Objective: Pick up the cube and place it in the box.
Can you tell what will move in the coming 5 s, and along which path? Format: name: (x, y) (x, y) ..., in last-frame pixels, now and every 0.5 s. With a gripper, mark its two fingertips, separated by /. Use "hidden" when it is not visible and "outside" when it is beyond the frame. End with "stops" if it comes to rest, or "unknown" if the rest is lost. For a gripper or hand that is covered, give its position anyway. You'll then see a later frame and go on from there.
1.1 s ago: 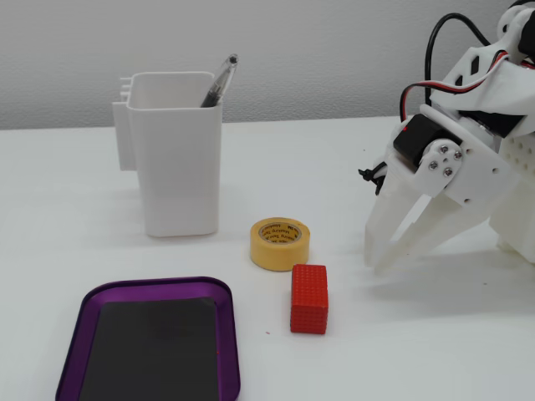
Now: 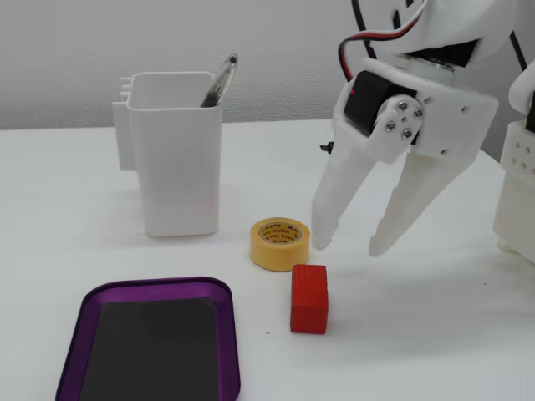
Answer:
red block: (309, 298) (310, 299) (310, 299) (304, 294) (237, 284) (194, 302) (158, 326) (151, 331) stops
gripper: (345, 212)/(362, 230) (329, 264)/(345, 293) (323, 259)/(333, 286) (325, 267)/(328, 274) (226, 235)/(229, 243) (178, 291)/(177, 300) (178, 286)/(176, 300) (178, 209)/(183, 256) (276, 16)/(304, 29) (361, 105)/(401, 133) (386, 177)/(427, 214)

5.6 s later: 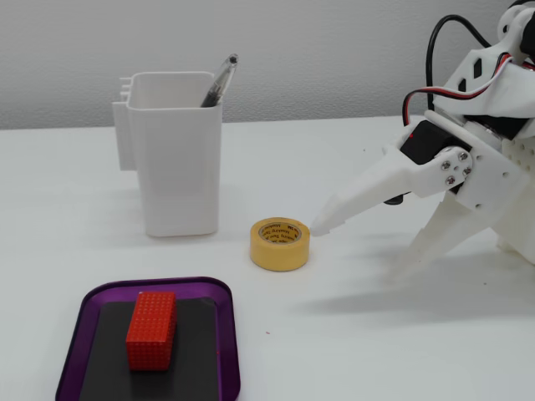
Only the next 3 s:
gripper: (396, 231)/(431, 272) (398, 229)/(399, 230) stops

